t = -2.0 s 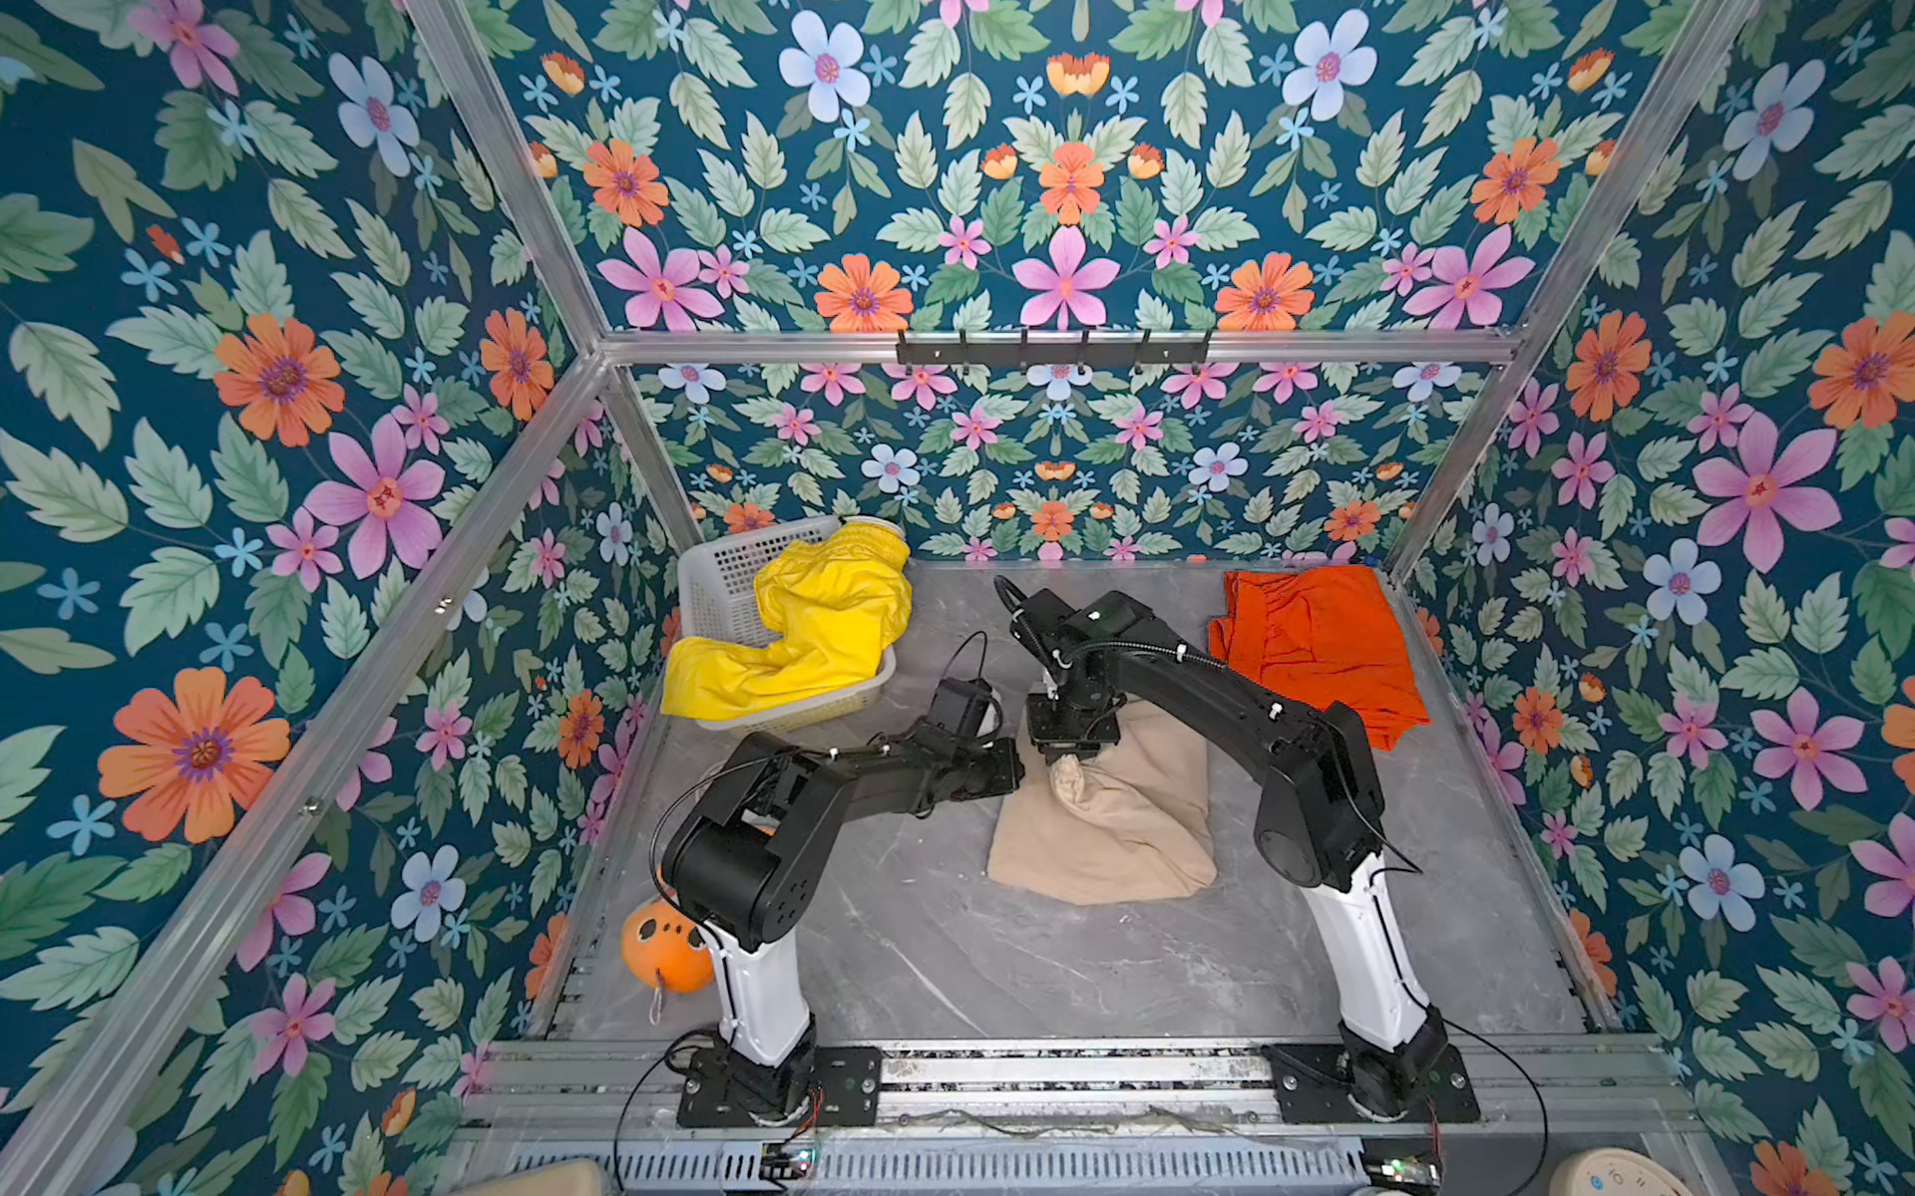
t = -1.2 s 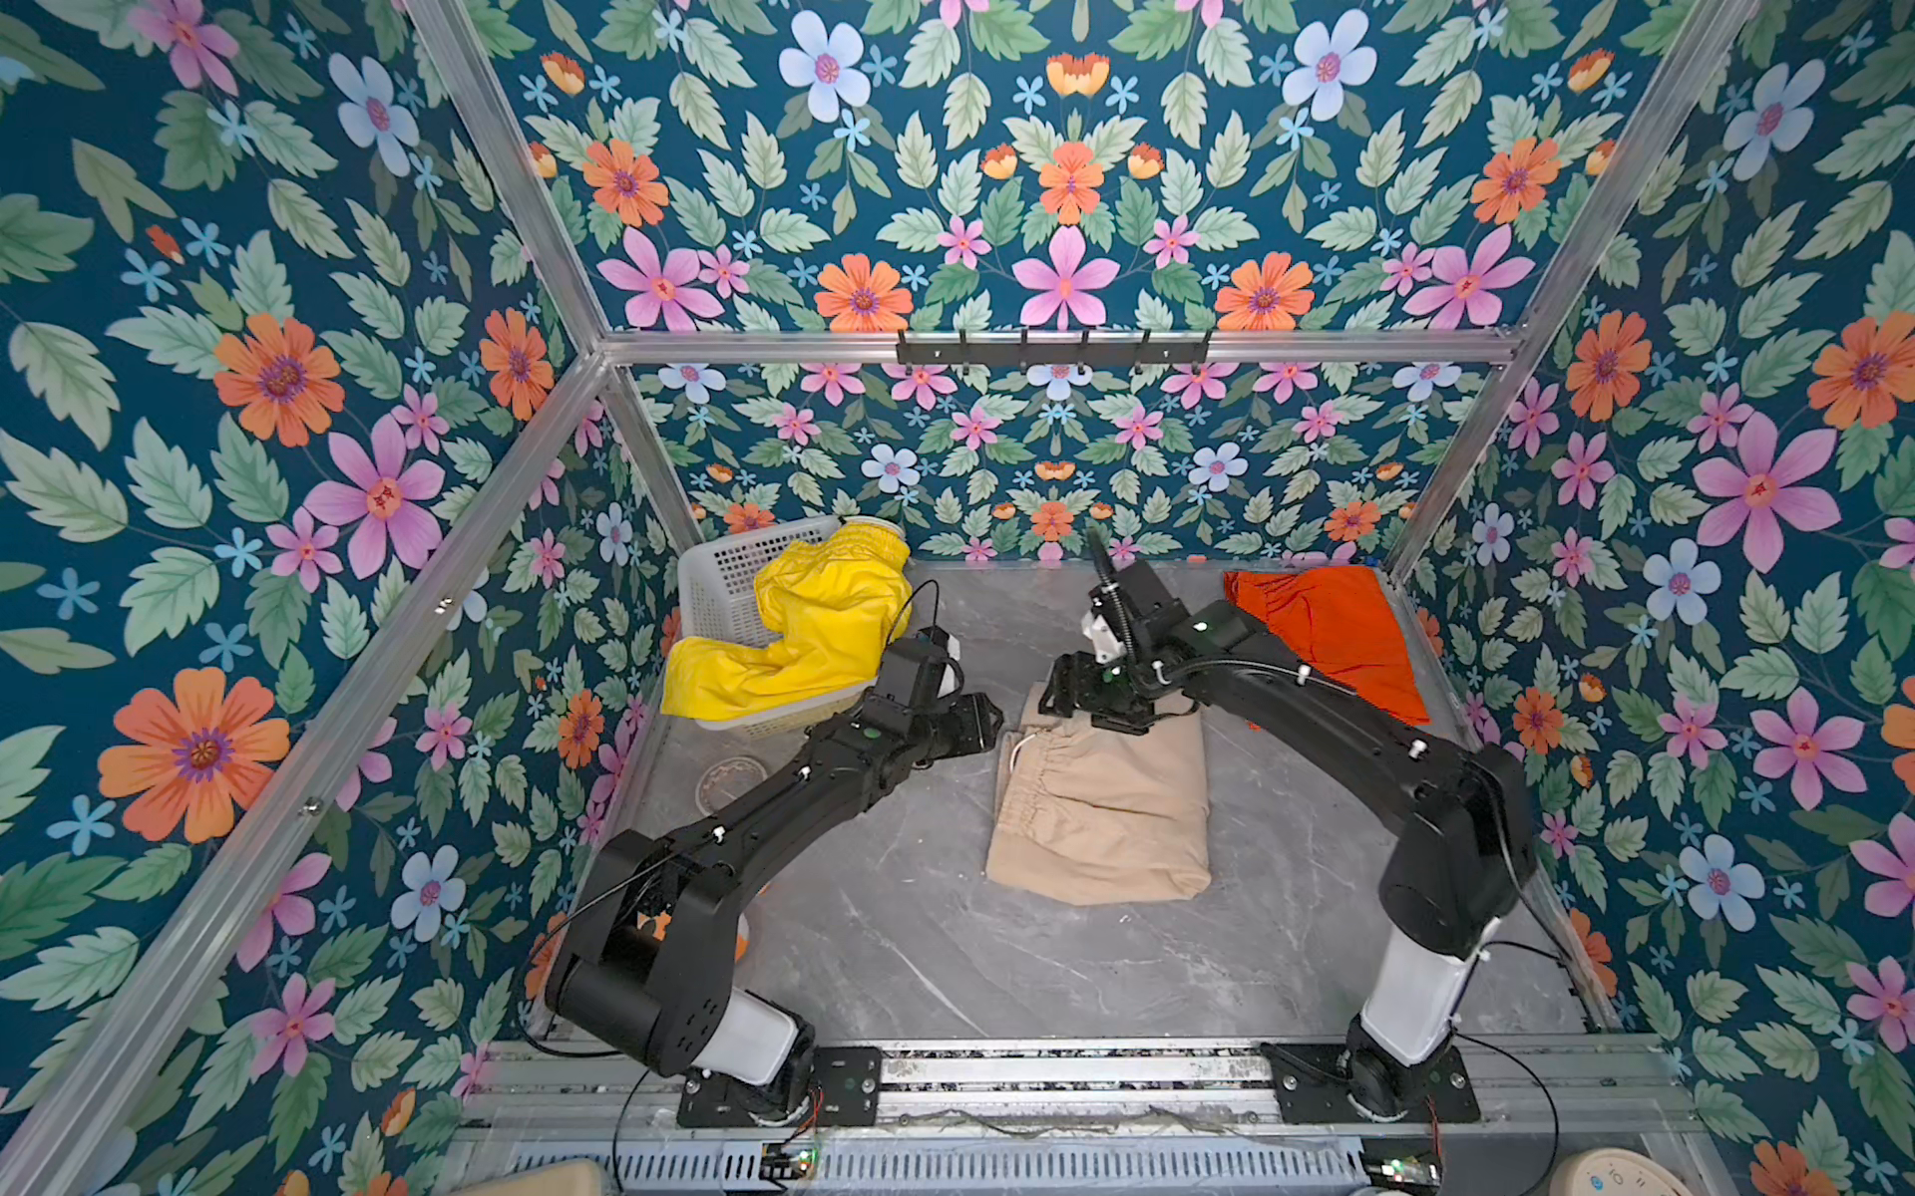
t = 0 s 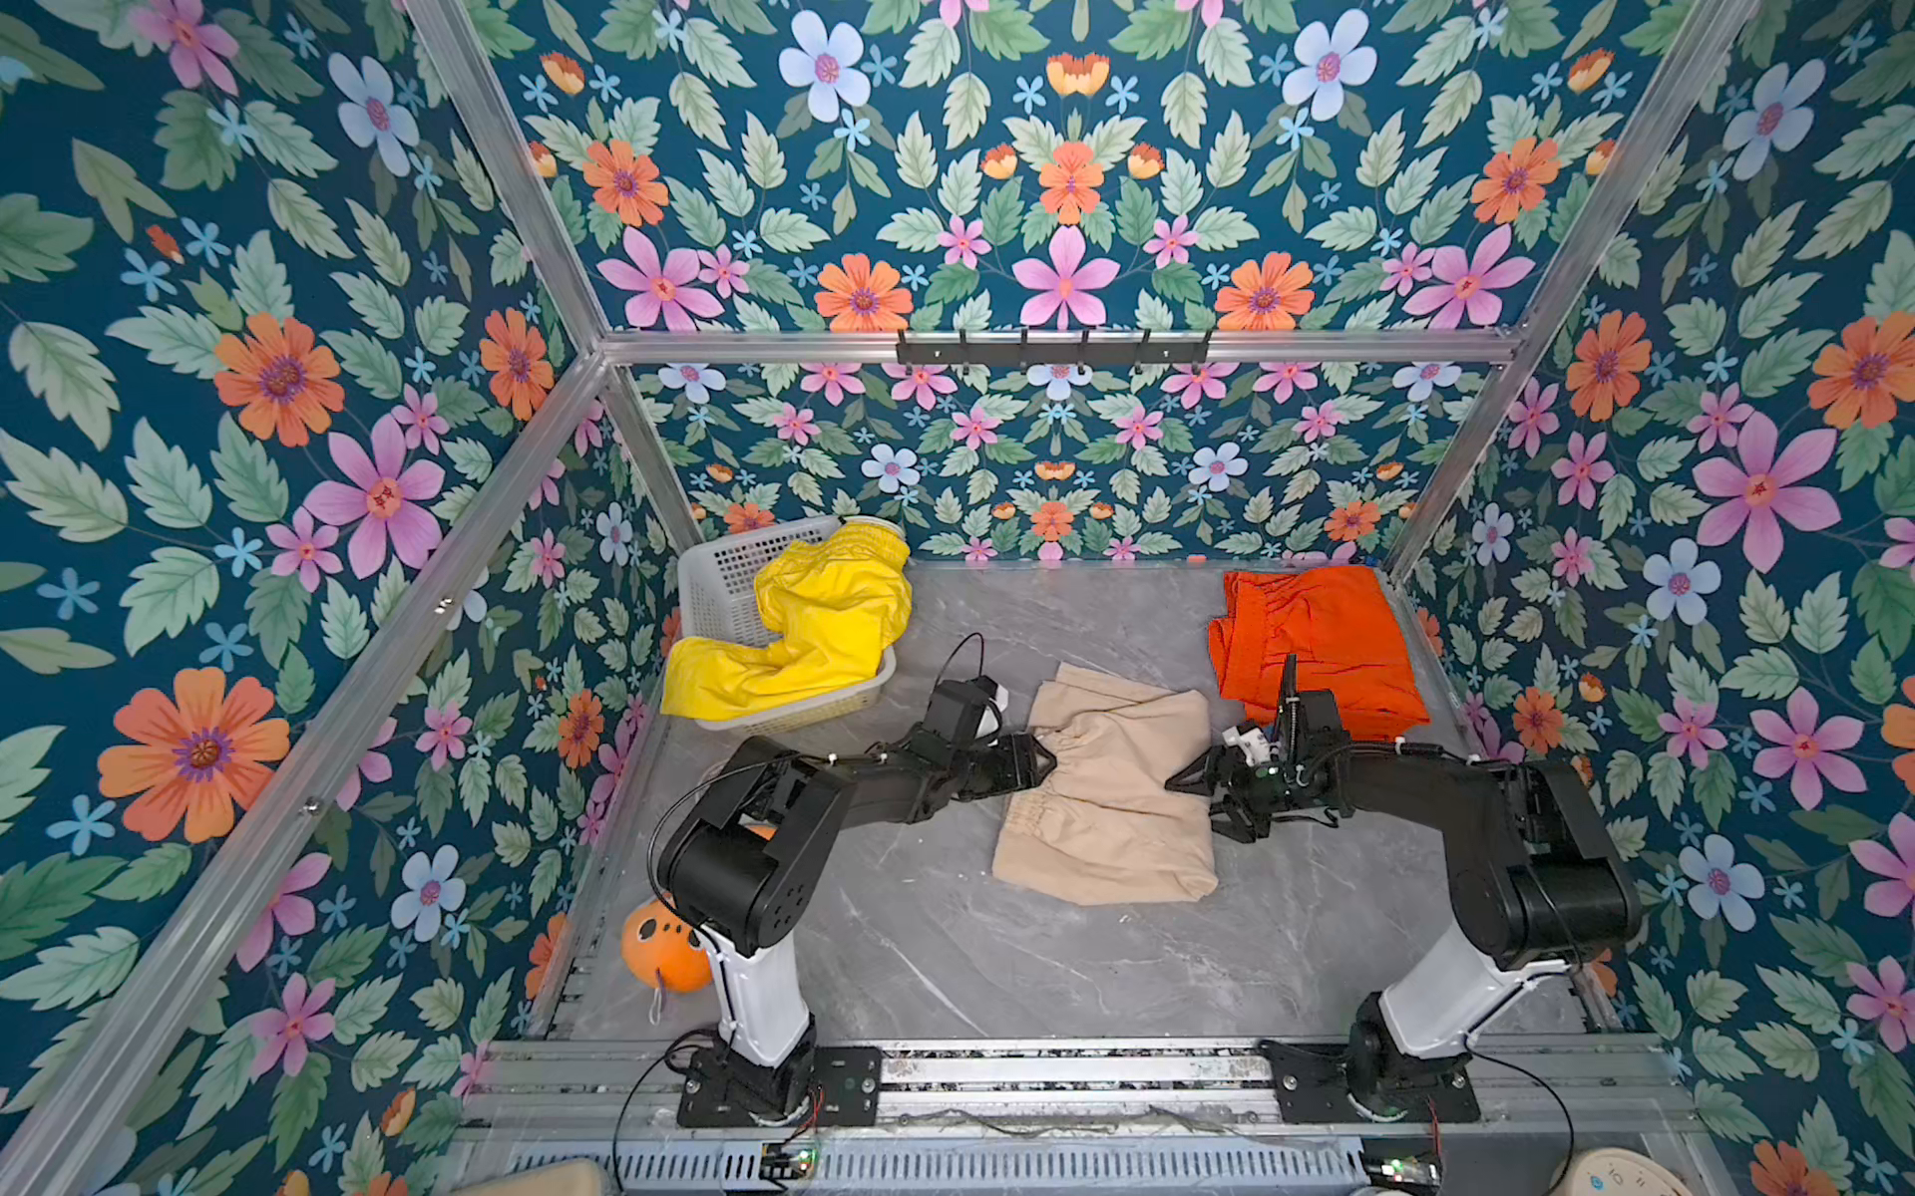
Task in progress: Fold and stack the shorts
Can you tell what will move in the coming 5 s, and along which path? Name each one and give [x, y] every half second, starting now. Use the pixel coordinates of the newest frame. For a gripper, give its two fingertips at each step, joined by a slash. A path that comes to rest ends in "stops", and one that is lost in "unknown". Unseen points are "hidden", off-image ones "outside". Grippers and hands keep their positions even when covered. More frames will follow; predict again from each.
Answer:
beige shorts: [1110, 789] [1128, 792] [1152, 739] [1245, 640] [1313, 625] [1322, 616] [1331, 608] [1326, 600] [1270, 594] [1280, 621] [1293, 630]
robot's left gripper: [1015, 776]/[1051, 768] [1040, 784]/[1045, 783] [1064, 710]/[1067, 709] [1158, 598]/[1161, 597] [1226, 590]/[1229, 589] [1178, 596]/[1201, 589] [1172, 589]/[1196, 584] [1160, 589]/[1185, 584] [1118, 585]/[1145, 580] [1118, 596]/[1144, 591] [1116, 608]/[1142, 604]
robot's right gripper: [1170, 787]/[1192, 815] [1180, 794]/[1183, 797] [1216, 717]/[1217, 717] [1326, 617]/[1327, 618] [1395, 600]/[1396, 601] [1433, 603]/[1434, 604] [1419, 591]/[1419, 593] [1352, 527]/[1353, 527] [1278, 496]/[1279, 497] [1327, 570]/[1328, 570] [1358, 596]/[1359, 597]

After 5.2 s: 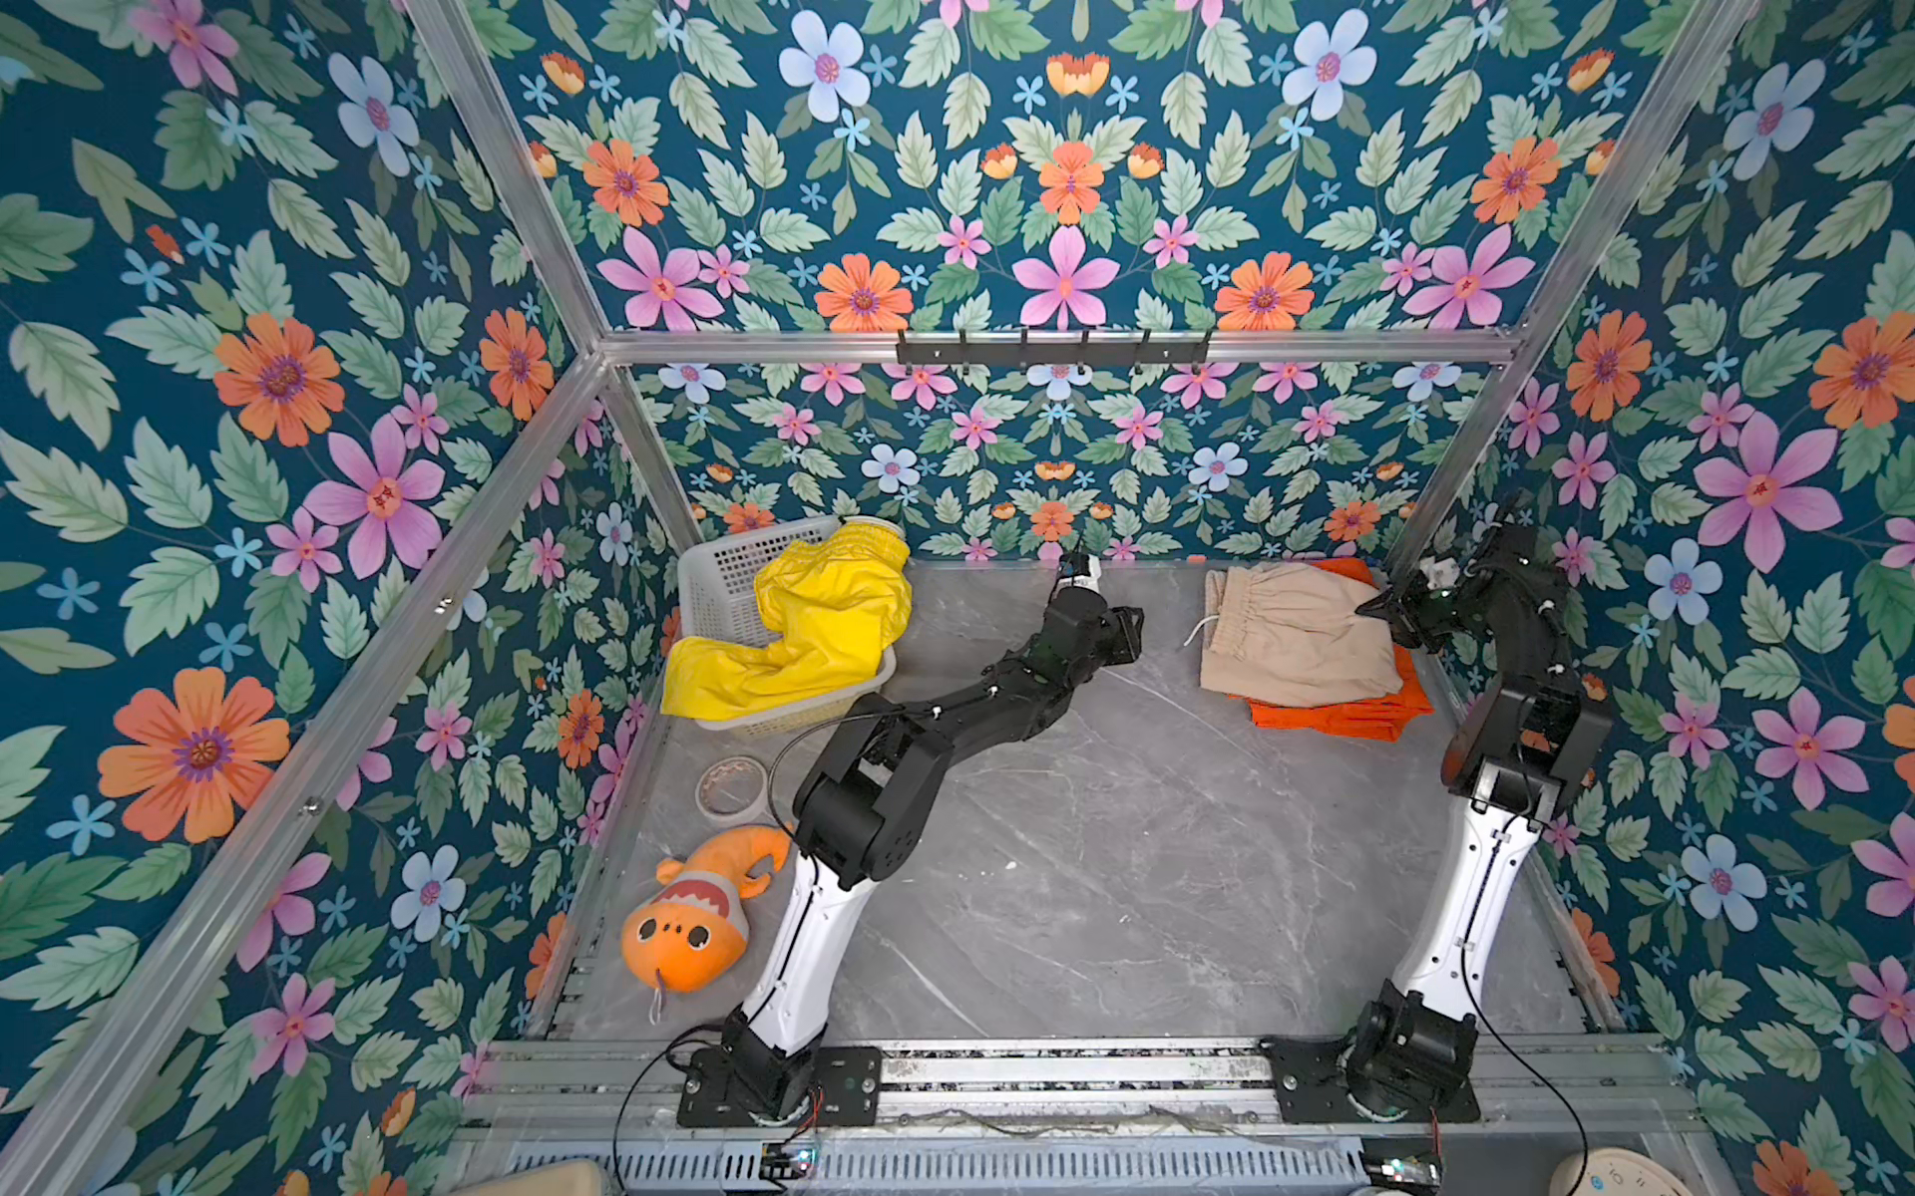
yellow shorts: [802, 631] [802, 631] [802, 631] [802, 631] [802, 631] [797, 628] [803, 605] [929, 642] [1072, 768] [1077, 780] [1078, 798]
robot's left gripper: [1113, 616]/[1139, 612] [1101, 609]/[1129, 605] [1078, 616]/[1108, 612] [1033, 590]/[1077, 583] [846, 593]/[909, 581] [799, 660]/[854, 645] [803, 528]/[803, 528] [983, 511]/[984, 512] [970, 687]/[1012, 698] [1053, 673]/[1090, 680] [1073, 717]/[1111, 736]
robot's right gripper: [1364, 604]/[1375, 617] [1387, 570]/[1422, 591] [1336, 601]/[1362, 620] [1344, 564]/[1379, 585] [1204, 638]/[1242, 644] [1144, 696]/[1182, 700] [1156, 674]/[1194, 676] [1162, 638]/[1202, 642] [1169, 717]/[1213, 727] [1144, 767]/[1185, 784] [1161, 788]/[1200, 806]

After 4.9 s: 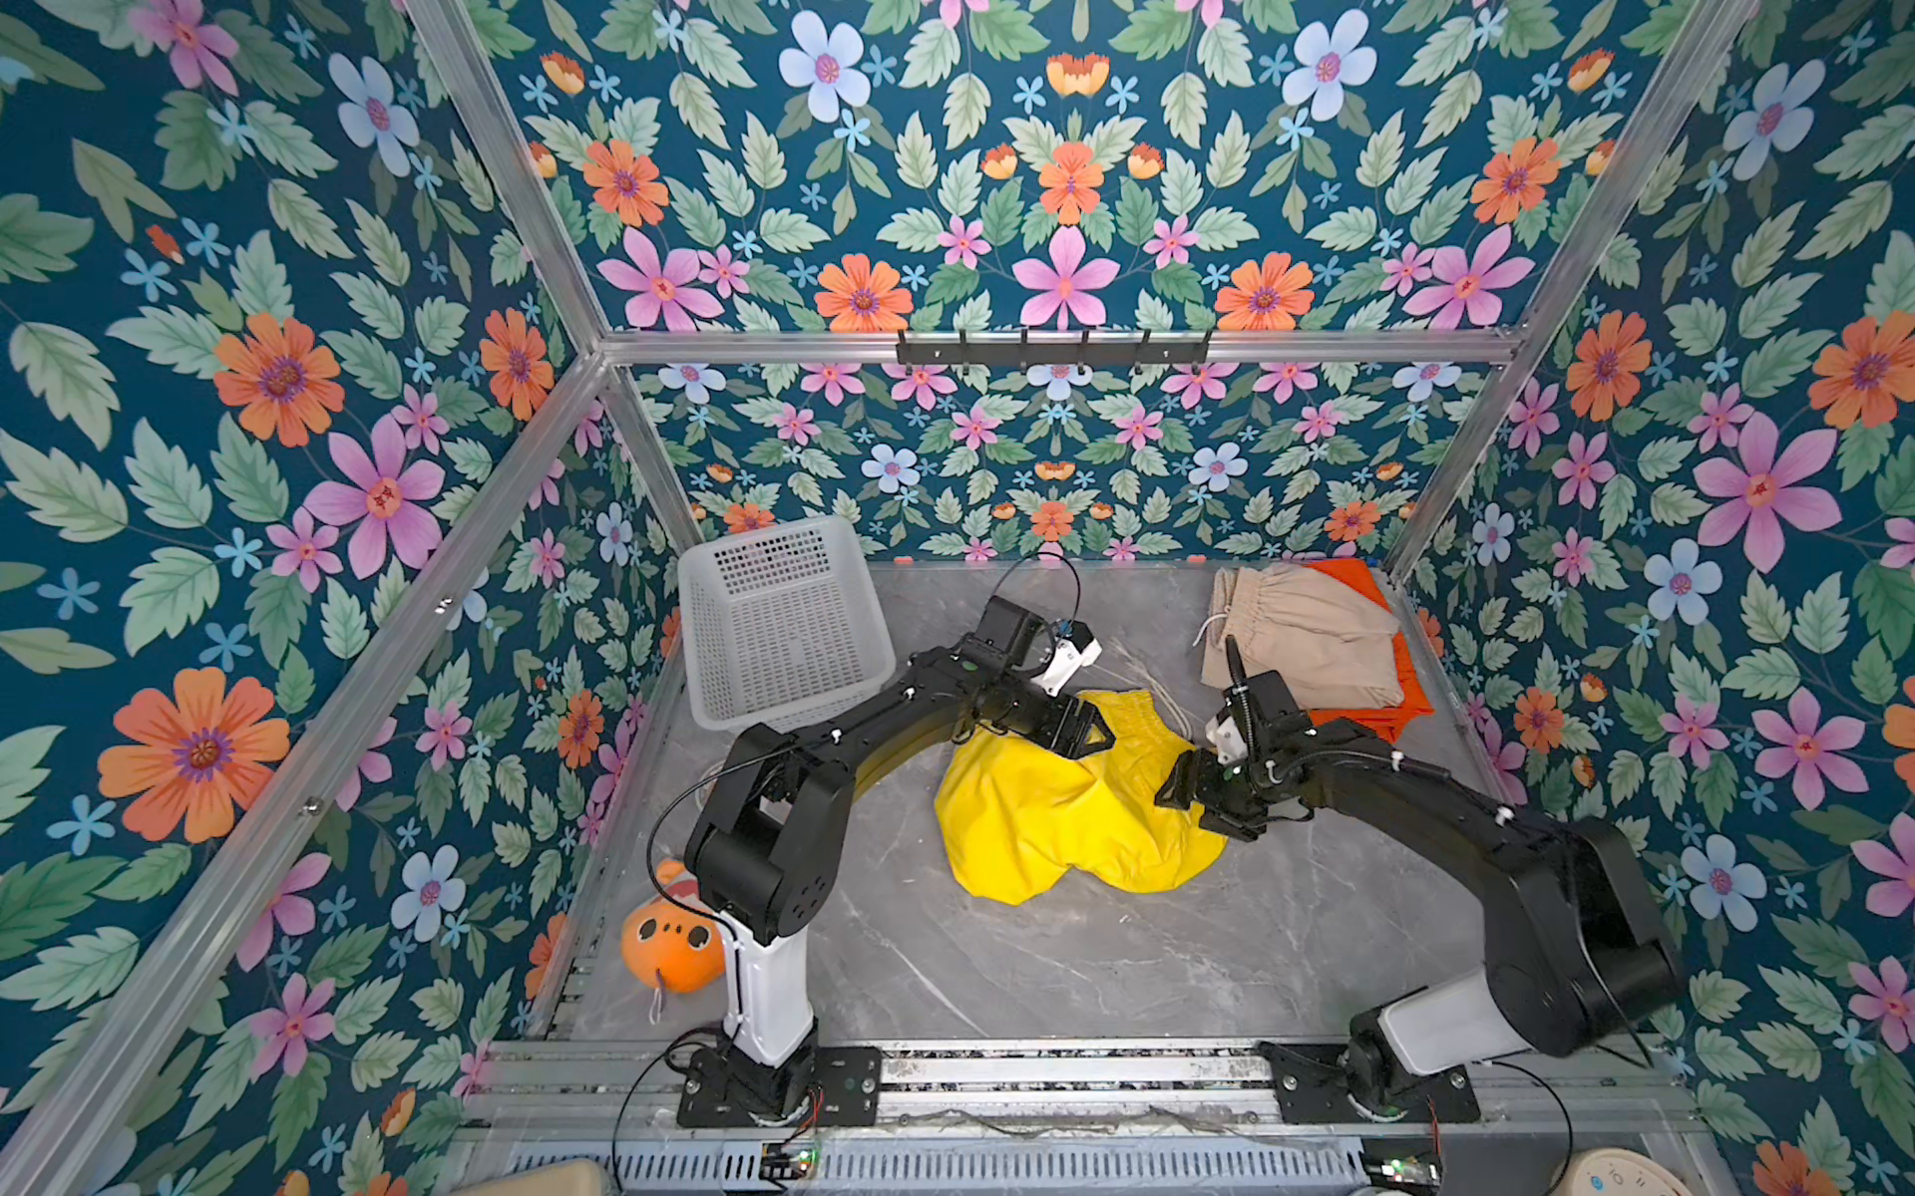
yellow shorts: [1077, 798] [1083, 798] [1083, 798] [1088, 804] [1086, 804] [1083, 790] [1066, 768] [1026, 787] [1037, 826] stops
robot's left gripper: [1073, 724]/[1111, 741] [1093, 685]/[1125, 709] [1111, 706]/[1133, 716] [1102, 665]/[1125, 677] [1095, 698]/[1131, 710] [1111, 727]/[1128, 732] [1114, 605]/[1114, 606] [1163, 783]/[1163, 784] [1173, 864]/[1173, 865] [1178, 913]/[1178, 921] [1167, 889]/[1175, 947]
robot's right gripper: [1157, 799]/[1196, 818] [1194, 772]/[1231, 794] [1197, 779]/[1234, 800] [1192, 775]/[1227, 799] [1185, 779]/[1218, 804] [1185, 784]/[1219, 809] [1203, 690]/[1226, 722] [1231, 747]/[1248, 789] [1224, 838]/[1235, 891] [1203, 872]/[1213, 928] [1197, 886]/[1207, 924]

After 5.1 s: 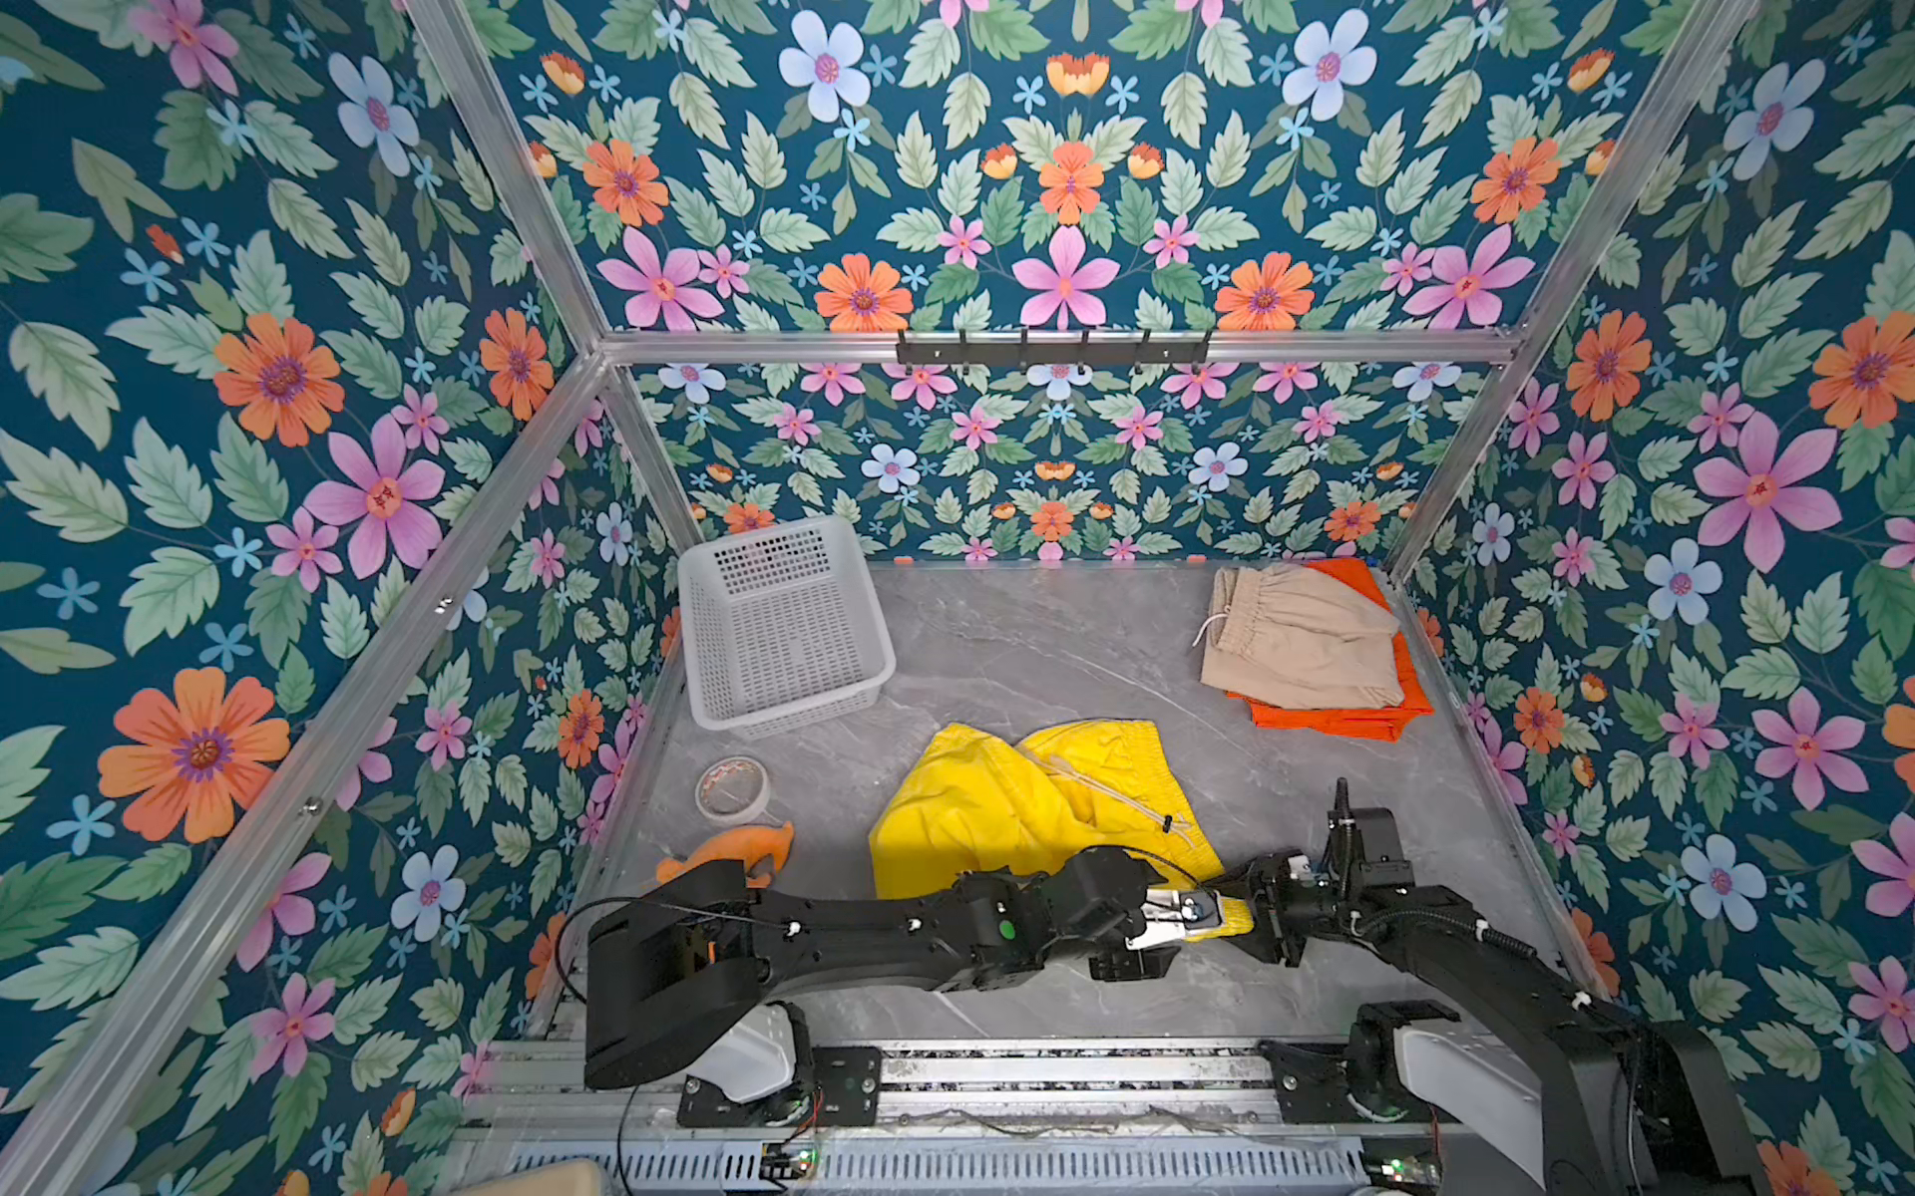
yellow shorts: [1041, 834] [1047, 831] [1062, 816] [1159, 720] [1167, 781] [1169, 804] [1174, 808] [1168, 802] [1114, 760] [1059, 718] [1071, 717]
robot's left gripper: [1162, 882]/[1173, 941] [1083, 745]/[1128, 774] [999, 689]/[1048, 691] [941, 641]/[992, 638] [952, 762]/[994, 753] [995, 790]/[1029, 773] [1032, 784]/[1056, 765] [1053, 717]/[1053, 717] [887, 534]/[887, 534] [867, 557]/[867, 557] [830, 465]/[830, 465]
robot's right gripper: [1197, 889]/[1206, 922] [1202, 846]/[1204, 853] [1198, 704]/[1199, 707] [1227, 552]/[1229, 553] [1238, 822]/[1241, 824] [1261, 926]/[1263, 928] [1261, 903]/[1263, 905] [1280, 826]/[1283, 828] [1335, 643]/[1337, 644] [1254, 626]/[1257, 627] [1245, 505]/[1246, 506]

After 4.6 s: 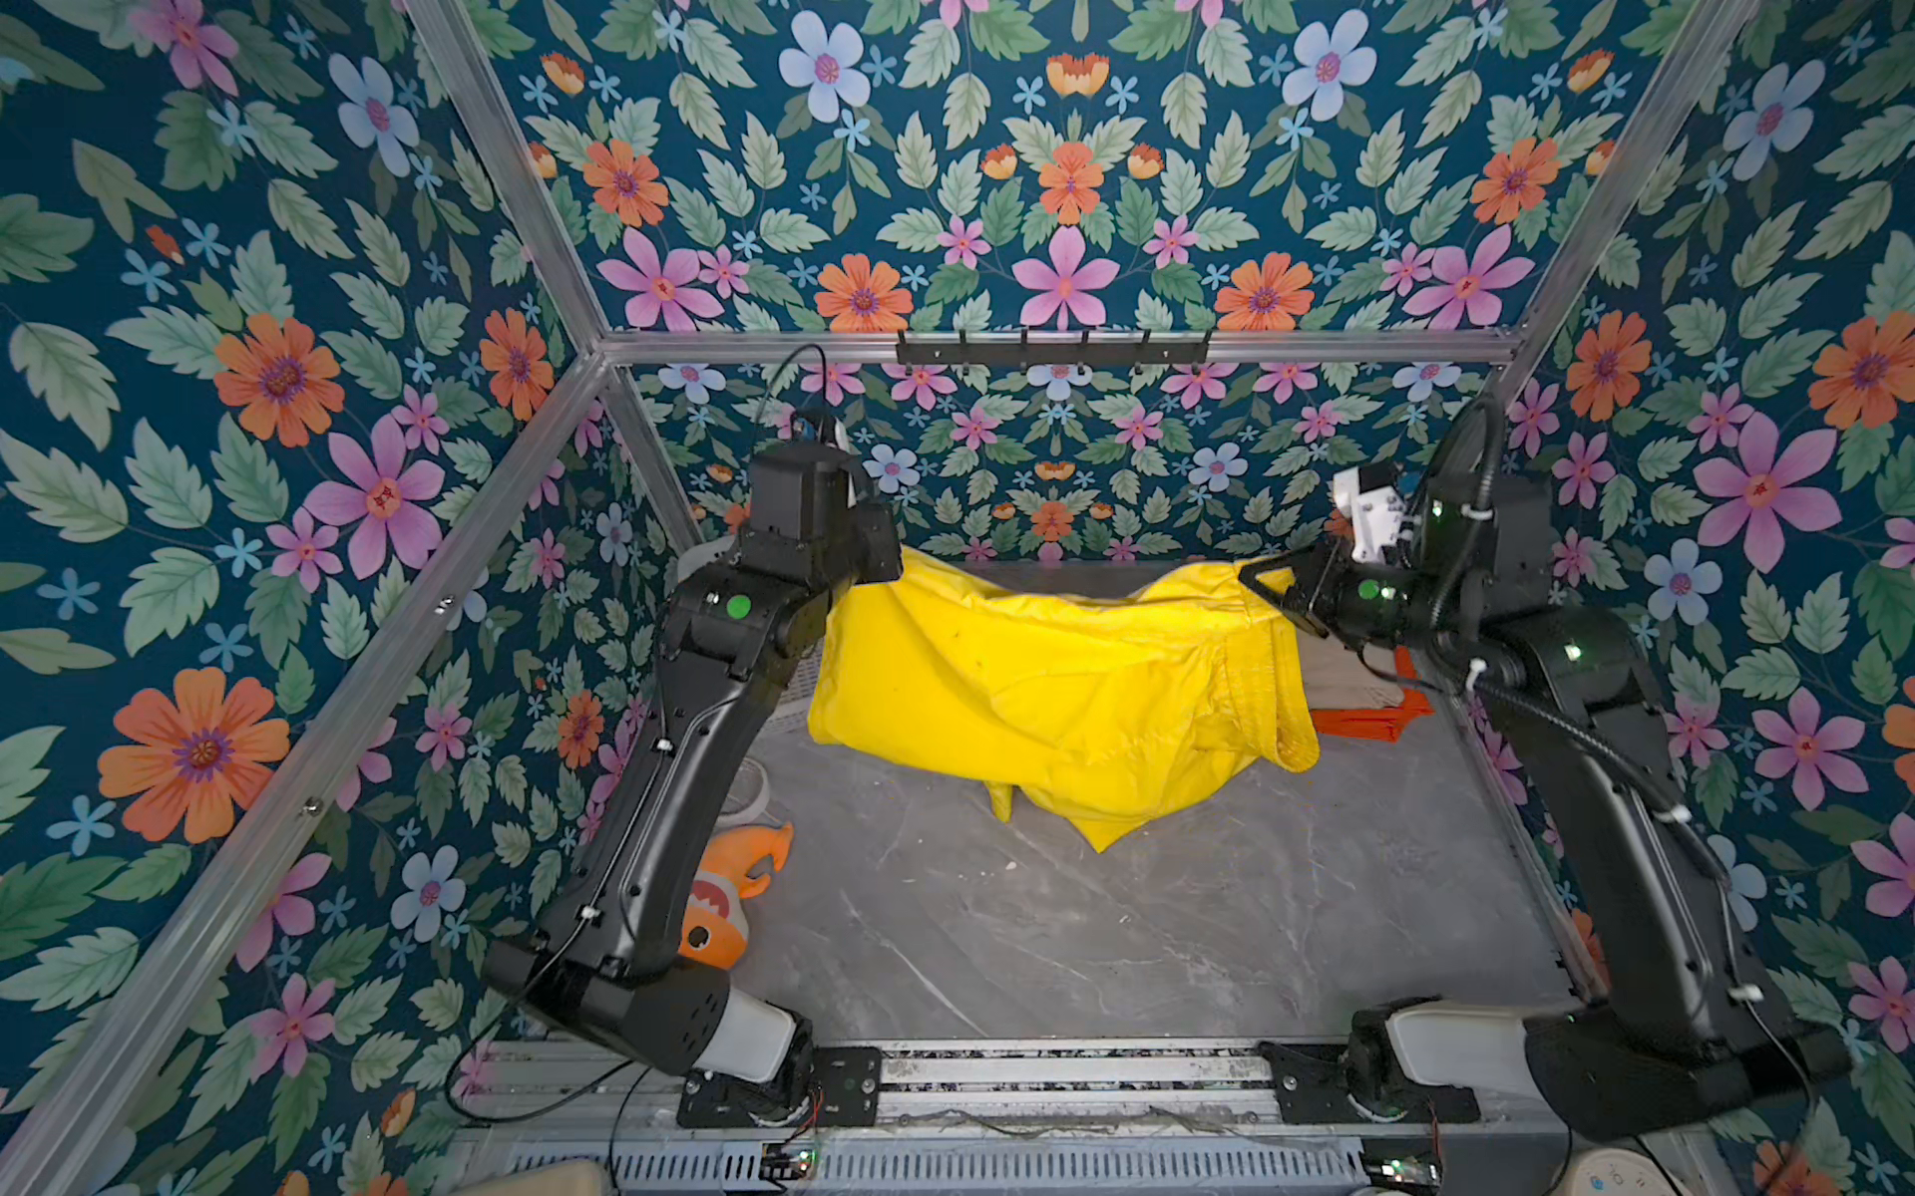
yellow shorts: [1065, 691] [1072, 724] [1077, 755] [1077, 777] [1076, 789] [1073, 792] [1070, 792] [1058, 775] stops
robot's left gripper: [869, 520]/[869, 520] [839, 532]/[839, 532] [910, 813]/[910, 813] [887, 848]/[929, 830] [842, 887]/[889, 857] [823, 933]/[867, 895] [836, 938]/[870, 899] [824, 925]/[859, 884] [845, 937]/[871, 902] [860, 961]/[882, 928] [839, 876]/[839, 876]
robot's right gripper: [1249, 576]/[1251, 577] [1230, 593]/[1231, 595] [1217, 855]/[1219, 857] [1223, 894]/[1225, 896] [1222, 897]/[1224, 899] [1228, 901]/[1230, 903] [1227, 882]/[1229, 884] [1211, 805]/[1213, 808] [1199, 763]/[1200, 765] [1197, 765]/[1198, 768] [1211, 846]/[1213, 848]

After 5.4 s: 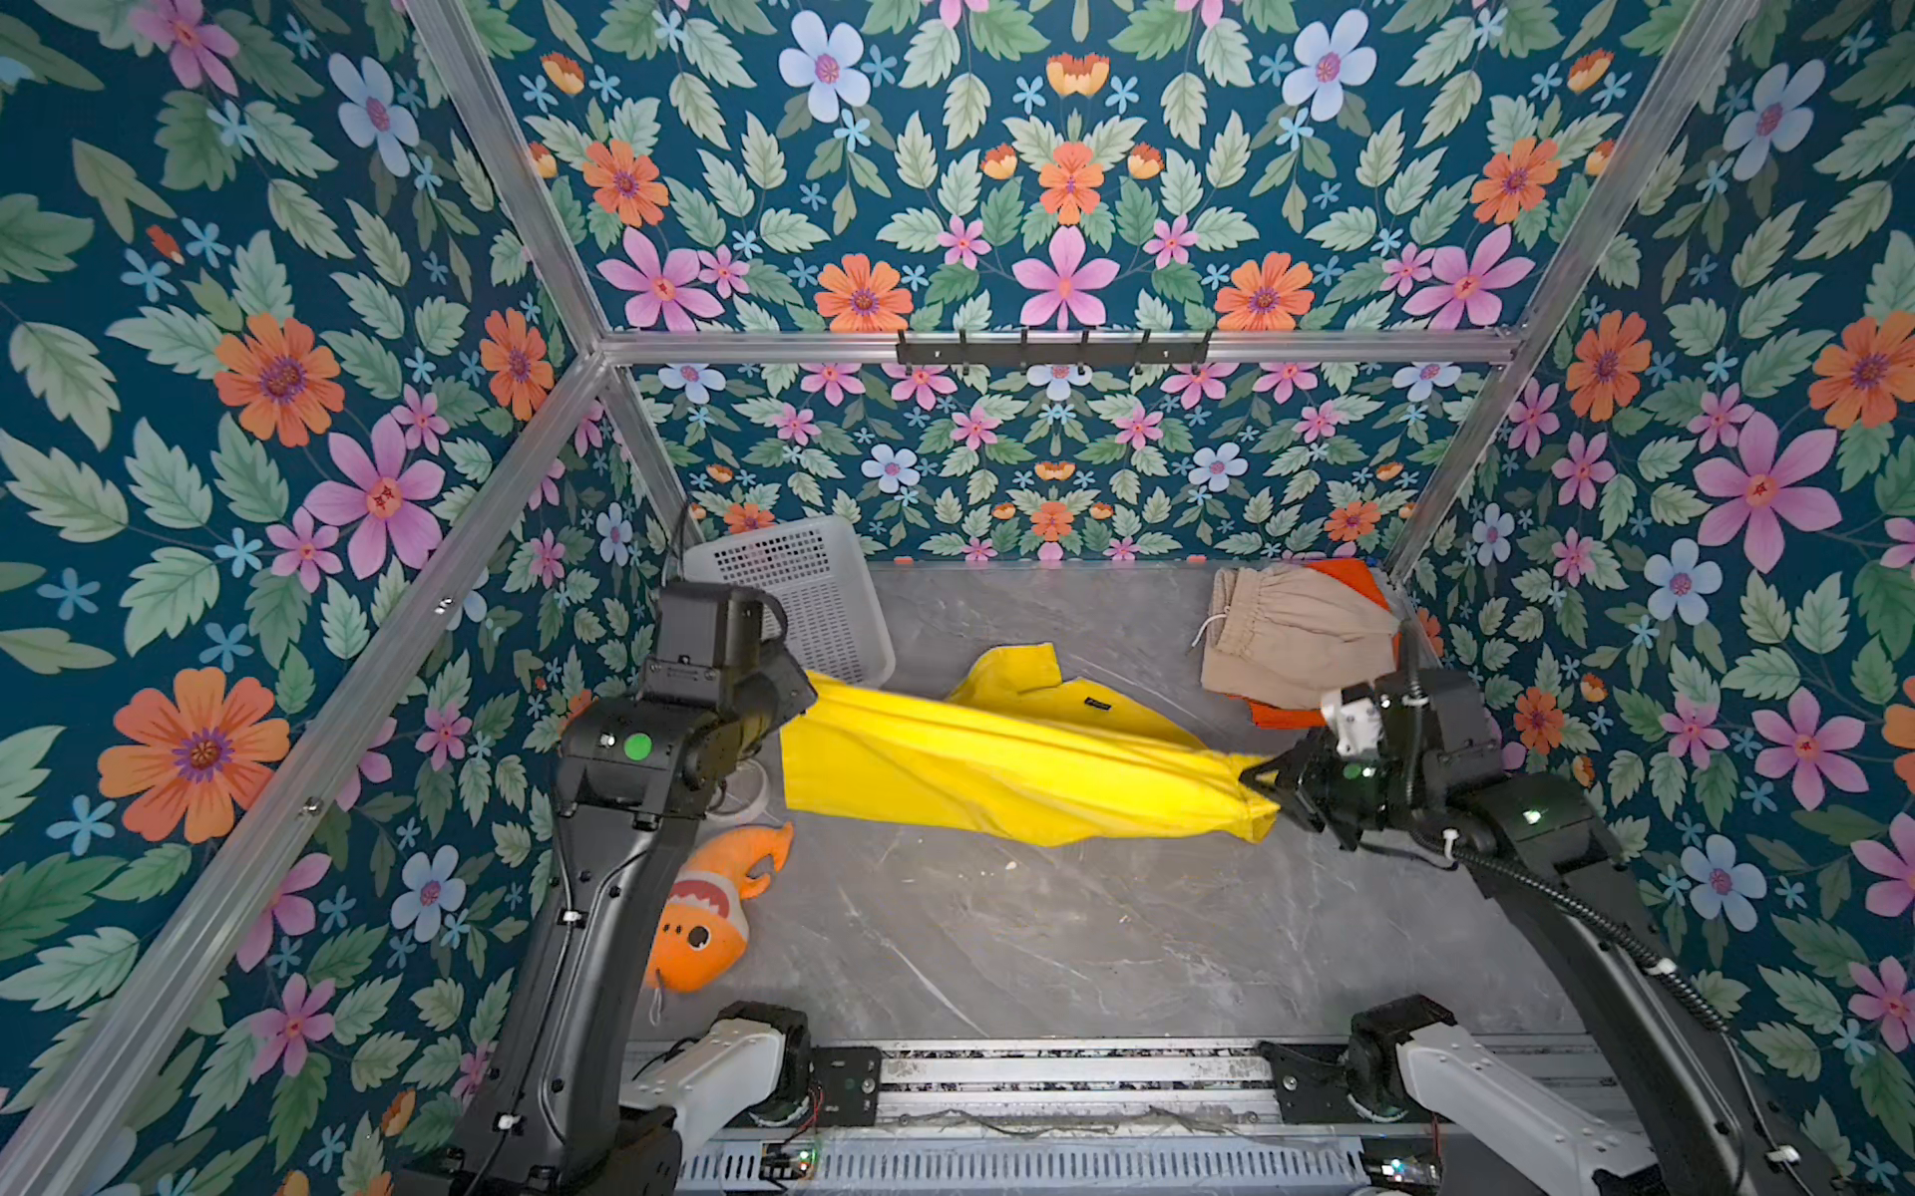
yellow shorts: [1026, 756] [1070, 639] [1067, 614] [1063, 589] [1083, 765] [1077, 786] [1066, 757] [1074, 745] [1089, 739] [1099, 732] [1101, 730]
robot's left gripper: [773, 682]/[773, 682] [651, 517]/[651, 517] [711, 494]/[711, 494] [728, 473]/[728, 473] [822, 770]/[822, 770] [808, 764]/[808, 764] [855, 612]/[855, 612] [937, 574]/[937, 574] [985, 568]/[985, 568] [994, 561]/[1024, 562] [988, 580]/[1024, 582]
robot's right gripper: [1245, 776]/[1247, 779] [1357, 596]/[1358, 596] [1248, 566]/[1250, 567] [1266, 557]/[1268, 558] [1229, 896]/[1231, 898] [1229, 930]/[1231, 932] [1232, 844]/[1234, 847] [1219, 873]/[1221, 876] [1242, 845]/[1242, 848] [1270, 775]/[1276, 805] [1288, 761]/[1314, 795]

